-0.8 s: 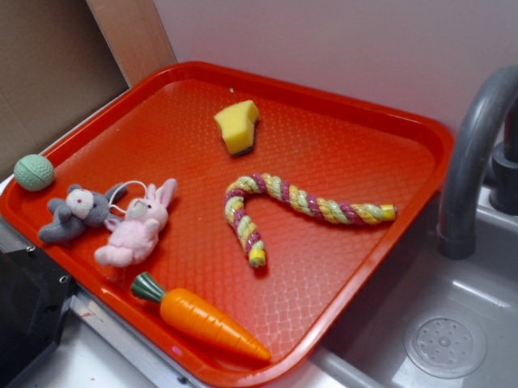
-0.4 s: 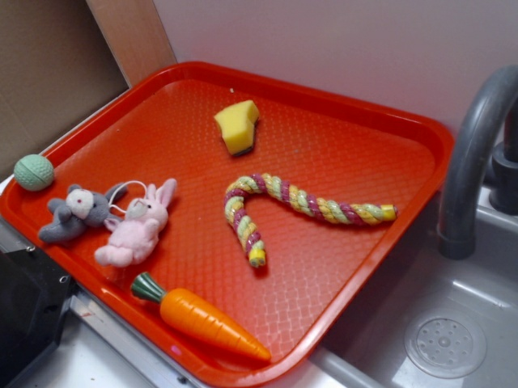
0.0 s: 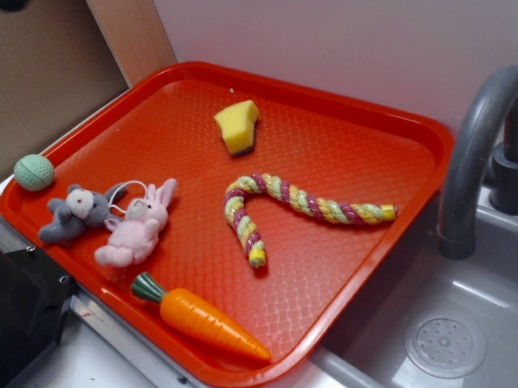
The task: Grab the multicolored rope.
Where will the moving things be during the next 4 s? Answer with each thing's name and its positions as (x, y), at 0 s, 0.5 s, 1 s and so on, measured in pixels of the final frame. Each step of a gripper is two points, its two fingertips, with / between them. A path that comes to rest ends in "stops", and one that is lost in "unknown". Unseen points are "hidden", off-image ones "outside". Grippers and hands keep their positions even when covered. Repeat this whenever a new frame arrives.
multicolored twisted rope: (288, 196) (288, 196) (288, 196) (288, 196) (289, 197) (288, 195) (273, 181) (236, 149) (171, 92)
black robot gripper: outside outside (250, 122)/(281, 70) (269, 211)/(300, 154) (281, 237)/(308, 179) (287, 225)/(302, 190) (282, 192)/(291, 165) (259, 135)/(264, 111) (204, 46)/(207, 26)

